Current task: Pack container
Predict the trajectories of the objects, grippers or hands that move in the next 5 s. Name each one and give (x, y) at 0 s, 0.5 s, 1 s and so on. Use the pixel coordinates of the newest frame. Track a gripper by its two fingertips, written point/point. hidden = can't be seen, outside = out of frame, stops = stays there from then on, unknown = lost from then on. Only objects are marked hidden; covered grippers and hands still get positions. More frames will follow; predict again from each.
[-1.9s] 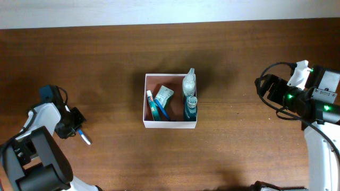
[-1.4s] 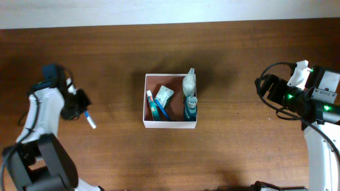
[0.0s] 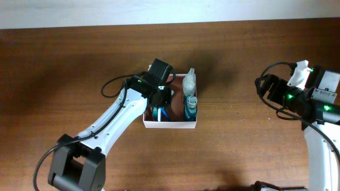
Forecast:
blue and white toothbrush: (160, 103) (162, 105) (164, 105) (168, 105) stops
robot's left gripper: (162, 99)/(163, 99) (159, 103)/(160, 103) (157, 105)/(163, 105) (131, 85)/(146, 84) (88, 90)/(114, 81) stops
robot's right gripper: (256, 81)/(278, 91) (256, 81)/(278, 91) (256, 81)/(278, 91) (256, 81)/(278, 91) (256, 81)/(278, 91) (256, 81)/(278, 91) (257, 81)/(278, 91) (241, 97)/(269, 92) (250, 147)/(280, 128) (230, 132)/(256, 118) (226, 121)/(255, 107)

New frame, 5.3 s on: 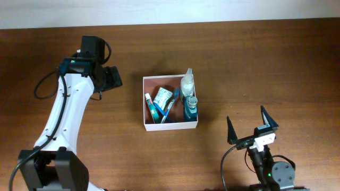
robot's left gripper: (88, 90)/(114, 81) (88, 90)/(114, 81) (88, 90)/(114, 81) (88, 90)/(114, 81) (74, 100)/(104, 88) (78, 154)/(105, 142) (78, 126)/(104, 115) (79, 124)/(106, 118) (79, 123)/(109, 121) stops

